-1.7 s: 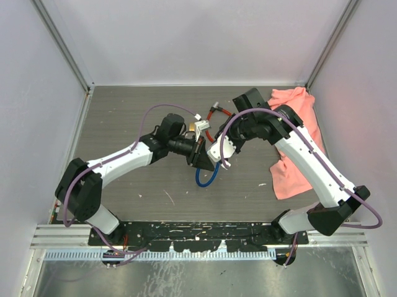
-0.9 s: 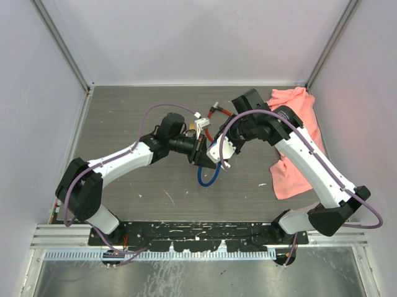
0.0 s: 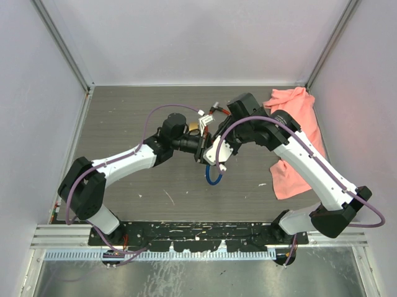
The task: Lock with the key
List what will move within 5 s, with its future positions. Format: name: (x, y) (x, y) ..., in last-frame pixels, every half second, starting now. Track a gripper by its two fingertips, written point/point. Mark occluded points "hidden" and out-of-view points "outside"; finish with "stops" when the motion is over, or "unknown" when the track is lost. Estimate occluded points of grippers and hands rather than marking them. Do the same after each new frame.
blue cable lock: (215, 156) hidden hidden hidden (244, 143) (236, 139) (224, 136) (224, 134) (224, 133) (227, 133) (230, 134)
small silver keys on ring: hidden hidden hidden hidden (225, 109) (215, 106) (207, 97) (220, 88) (231, 82) (235, 83) (240, 83)
robot's left gripper: (224, 164)/(224, 164) (224, 153)/(225, 154) (234, 143)/(235, 145) (238, 137)/(240, 139) (238, 133)/(239, 135) (234, 134)/(235, 136) (227, 130)/(227, 131) (231, 130)/(230, 131) (239, 133)/(237, 134) (243, 135)/(241, 136) (239, 123)/(234, 128)
robot's right gripper: (224, 132)/(219, 127) (222, 130)/(217, 125) (226, 130)/(220, 127) (234, 131)/(219, 122) (235, 135)/(221, 123) (234, 125)/(243, 96) (258, 107)/(269, 92) (240, 117)/(244, 99) (232, 114)/(234, 100) (228, 111)/(228, 108) (229, 108)/(229, 107)

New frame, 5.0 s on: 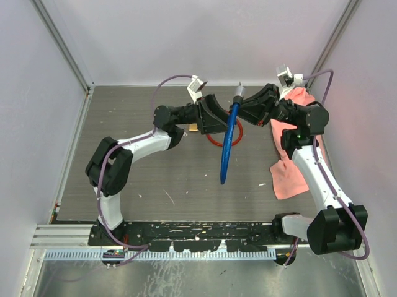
blue cable lock: (230, 134) (227, 123) (226, 109) (222, 105) (220, 104) (218, 104) (212, 105) (200, 108) (191, 111) (192, 114) (193, 117)
small silver keys on ring: (240, 84) (249, 80) (258, 73) (259, 75) (260, 75) (258, 76) (253, 81) (243, 93) (235, 102) (235, 106) (235, 111)
robot's left gripper: (237, 122)/(231, 128) (184, 110)/(189, 115) (195, 116)/(209, 133) (235, 117)/(249, 130) (228, 97)/(242, 105) (239, 98)/(241, 99) (231, 100)/(233, 102) (221, 105)/(222, 107) (222, 117)/(223, 119) (223, 120)/(224, 122) (221, 122)/(222, 124)
robot's right gripper: (230, 108)/(230, 106) (235, 98)/(236, 96) (242, 87)/(244, 86) (241, 86)/(243, 85) (241, 87)/(243, 87) (239, 88)/(242, 87) (232, 94)/(242, 86) (250, 118)/(260, 101) (252, 105)/(256, 88) (237, 104)/(237, 100) (235, 104)/(235, 104)

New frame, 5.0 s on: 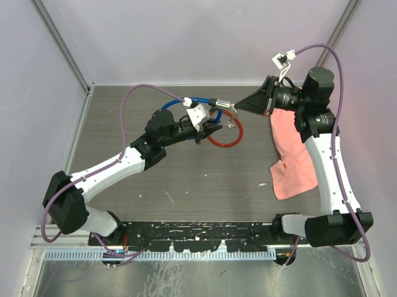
blue cable lock: (192, 118) (188, 124) (187, 127) (188, 126) (194, 123) (194, 120) (193, 116) (188, 120) (189, 120) (193, 125) (194, 126)
small silver keys on ring: (234, 111) (231, 124) (229, 132) (227, 135) (230, 132) (230, 131) (231, 124) (234, 117) (234, 116) (237, 121) (238, 122)
robot's left gripper: (221, 122)/(222, 125) (214, 128)/(215, 131) (209, 137)/(210, 139) (207, 137)/(208, 139) (206, 138)/(207, 140) (211, 138)/(212, 140) (211, 125)/(212, 128) (211, 122)/(212, 124) (213, 128)/(214, 130) (217, 134)/(218, 136) (216, 136)/(218, 138)
robot's right gripper: (235, 105)/(235, 105) (231, 118)/(231, 119) (229, 130)/(229, 130) (227, 134)/(227, 135) (232, 131)/(232, 133) (232, 132)/(232, 133) (234, 120)/(234, 124) (241, 107)/(240, 117) (251, 100)/(256, 94) (223, 103)/(225, 98) (222, 105)/(229, 95)

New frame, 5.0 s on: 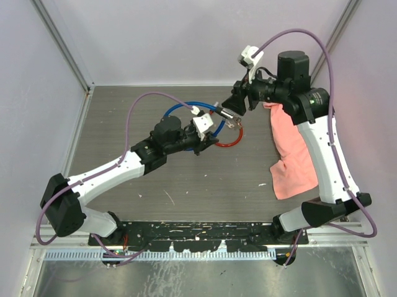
blue cable lock: (194, 126) (191, 122) (189, 121) (189, 121) (189, 122) (190, 123) (193, 127) (196, 126) (194, 123) (198, 120) (178, 123)
small silver keys on ring: (238, 122) (234, 119) (233, 116) (233, 116) (233, 115) (233, 114) (233, 116) (236, 116) (234, 116) (240, 112) (239, 111)
robot's left gripper: (216, 136)/(218, 138) (214, 133)/(215, 135) (213, 132)/(215, 134) (214, 133)/(215, 135) (215, 133)/(216, 135) (215, 134)/(216, 136) (217, 138)/(218, 140) (219, 135)/(220, 137) (211, 133)/(212, 134) (217, 130)/(218, 132) (197, 130)/(199, 131)
robot's right gripper: (222, 104)/(232, 92) (240, 115)/(250, 108) (238, 116)/(240, 117) (234, 117)/(235, 118) (233, 117)/(234, 118) (231, 116)/(232, 116) (235, 117)/(236, 116) (240, 116)/(241, 115) (236, 118)/(236, 117) (242, 115)/(243, 114) (241, 116)/(242, 116)

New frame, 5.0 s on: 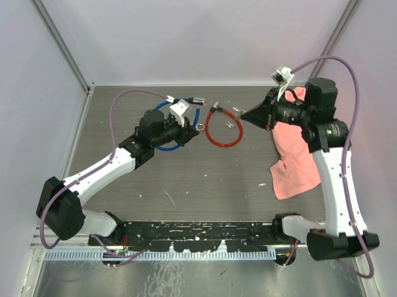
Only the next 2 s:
blue cable lock: (176, 124) (152, 147) (147, 171) stops
small silver keys on ring: (239, 111) hidden (184, 168) (181, 170) (181, 171)
robot's left gripper: (197, 130)/(198, 131) (175, 151)/(177, 152) (164, 167)/(167, 166) (144, 151)/(163, 148) (131, 113)/(150, 115)
robot's right gripper: (242, 116)/(243, 115) (225, 155)/(225, 155) (188, 170)/(189, 170) (191, 148)/(200, 135) (233, 86)/(258, 66)

